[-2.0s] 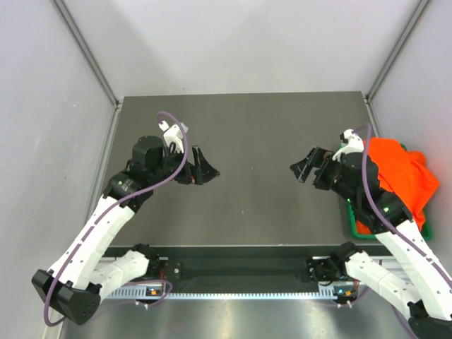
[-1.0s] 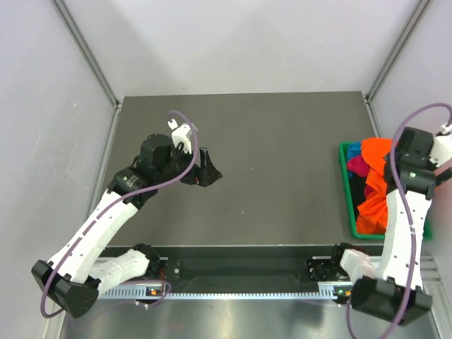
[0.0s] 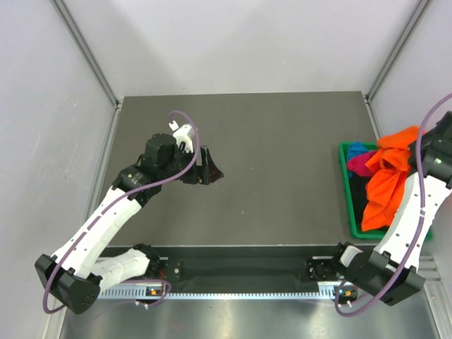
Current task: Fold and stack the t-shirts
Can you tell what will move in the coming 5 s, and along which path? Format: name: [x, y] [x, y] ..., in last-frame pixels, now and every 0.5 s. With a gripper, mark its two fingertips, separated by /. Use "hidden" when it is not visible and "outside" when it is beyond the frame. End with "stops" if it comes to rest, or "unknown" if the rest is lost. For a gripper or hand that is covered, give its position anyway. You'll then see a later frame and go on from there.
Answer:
orange t-shirt: [393, 178] [387, 145] [261, 115] [258, 151] [258, 179] [258, 179] [259, 178] [267, 174] [271, 174] [302, 173] [286, 170]
robot's left gripper: [205, 173]/[223, 174] [199, 173]/[218, 174] [185, 163]/[206, 163] [193, 185]/[212, 183] [213, 195]/[227, 191] [220, 194]/[233, 189] [232, 187]/[232, 187] [212, 153]/[212, 153] [197, 157]/[197, 157] [197, 154]/[197, 154] [208, 183]/[208, 183]
robot's right gripper: [423, 148]/[423, 148] [397, 102]/[397, 102] [283, 93]/[283, 93] [269, 158]/[279, 161] [288, 190]/[295, 192] [285, 201]/[292, 203] [284, 198]/[284, 198] [303, 163]/[303, 163] [327, 153]/[327, 153] [388, 142]/[388, 142] [304, 116]/[304, 116]

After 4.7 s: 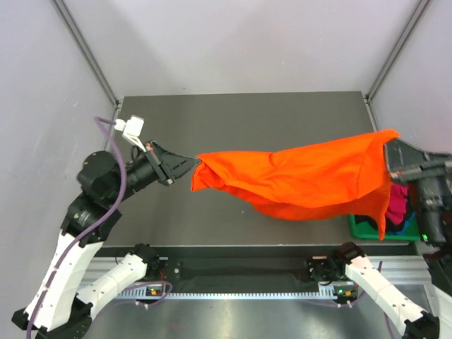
orange t-shirt: [309, 179] [270, 164] [238, 152] [237, 155] [237, 155] [237, 155] [237, 156] [238, 158] [245, 162] [245, 164] [245, 159]
robot's left gripper: [201, 158]/[201, 158] [199, 187]/[199, 187] [176, 183]/[176, 183] [163, 182]/[172, 174] [185, 175]/[199, 172] [184, 183]/[197, 183] [185, 172]/[185, 172] [169, 160]/[169, 160] [179, 154]/[185, 152] [189, 193]/[200, 191] [193, 167]/[193, 167]
robot's right gripper: [387, 131]/[387, 131] [271, 117]/[271, 117] [218, 94]/[222, 95] [259, 111]/[268, 117] [273, 170]/[282, 177] [271, 188]/[280, 196] [278, 187]/[278, 187] [302, 169]/[302, 169] [306, 162]/[306, 162] [303, 170]/[303, 170] [307, 163]/[307, 163]

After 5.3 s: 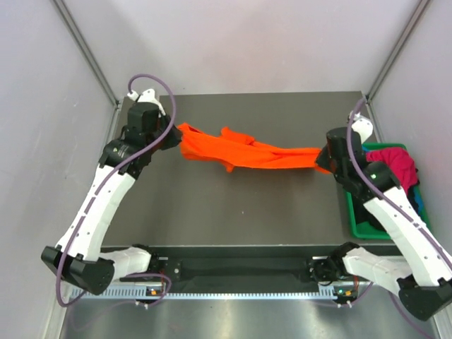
orange t-shirt: [244, 152] [246, 165] [247, 165] [247, 165] [247, 165] [246, 165] [244, 167] [245, 172] [245, 173] [245, 170] [246, 173]
robot's left gripper: [181, 134]/[181, 134] [187, 147]/[187, 147] [178, 147]/[189, 143] [186, 181]/[193, 177] [192, 190]/[199, 186] [197, 187]/[197, 187] [178, 174]/[178, 174] [169, 182]/[169, 182] [169, 180]/[169, 180] [166, 173]/[166, 173] [174, 176]/[174, 176]
robot's right gripper: [323, 153]/[323, 153] [306, 163]/[306, 163] [303, 167]/[303, 167] [302, 171]/[302, 171] [300, 172]/[300, 172] [300, 177]/[300, 177] [300, 198]/[303, 199] [302, 197]/[310, 200] [306, 191]/[310, 192] [312, 178]/[312, 178] [323, 184]/[323, 184]

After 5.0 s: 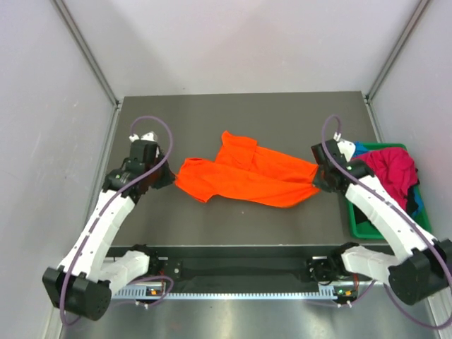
orange t-shirt: [246, 174] [248, 175] [248, 175] [248, 175] [248, 175] [248, 175] [248, 170] [247, 154] [253, 191] [247, 163] [233, 107]
robot's left gripper: [175, 178]/[175, 178] [166, 177]/[166, 177] [175, 178]/[175, 178] [179, 178]/[179, 178] [179, 177]/[179, 177] [179, 177]/[179, 177] [178, 174]/[178, 174] [164, 136]/[164, 136] [157, 142]/[157, 142] [166, 89]/[166, 89] [155, 105]/[155, 105]
robot's right gripper: [322, 184]/[322, 184] [288, 160]/[294, 160] [309, 176]/[316, 178] [302, 206]/[306, 209] [300, 202]/[303, 206] [301, 199]/[303, 201] [306, 193]/[306, 193] [350, 145]/[350, 145] [351, 158]/[351, 158] [296, 89]/[296, 89] [326, 86]/[326, 86]

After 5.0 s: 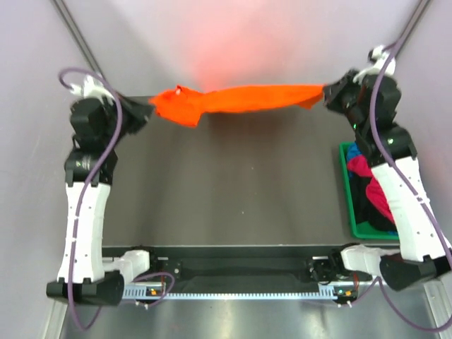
orange t-shirt: [232, 102] [237, 156] [238, 162] [238, 158] [239, 155] [239, 152] stops
robot's left gripper: [155, 105]/[155, 105] [174, 197]/[174, 197] [173, 202]/[173, 202] [177, 184]/[177, 184] [177, 162]/[177, 162] [179, 156]/[179, 156] [180, 152]/[180, 152] [181, 149]/[181, 149] [167, 146]/[174, 142] [170, 170]/[177, 165] [171, 188]/[180, 179]
robot's right gripper: [325, 86]/[325, 86] [313, 189]/[313, 189] [316, 196]/[316, 196] [309, 187]/[309, 187] [316, 180]/[316, 180] [315, 175]/[315, 175] [314, 174]/[314, 174] [315, 174]/[315, 174] [314, 163]/[317, 165] [311, 183]/[316, 185] [311, 191]/[316, 194]

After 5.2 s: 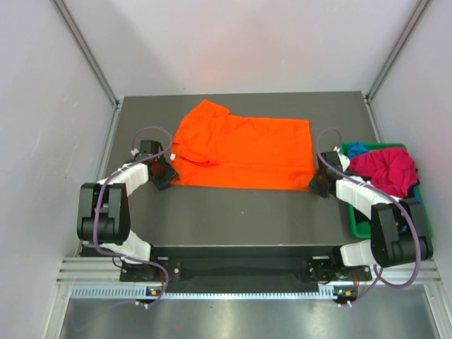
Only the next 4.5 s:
robot's left gripper: [171, 185]/[178, 179] [168, 185]/[168, 185] [166, 171]/[175, 164] [196, 172]/[204, 164] [206, 164]/[210, 160] [213, 155]/[217, 152] [192, 154]/[201, 151] [159, 182]/[168, 176] [161, 192]/[169, 186] [163, 188]/[166, 185]
robot's right gripper: [312, 188]/[316, 191] [317, 191]/[317, 191] [315, 199]/[321, 202] [316, 190]/[324, 195] [315, 188]/[324, 192] [315, 188]/[324, 192] [312, 195]/[318, 197] [315, 199]/[322, 202] [315, 198]/[320, 200] [313, 196]/[319, 199]

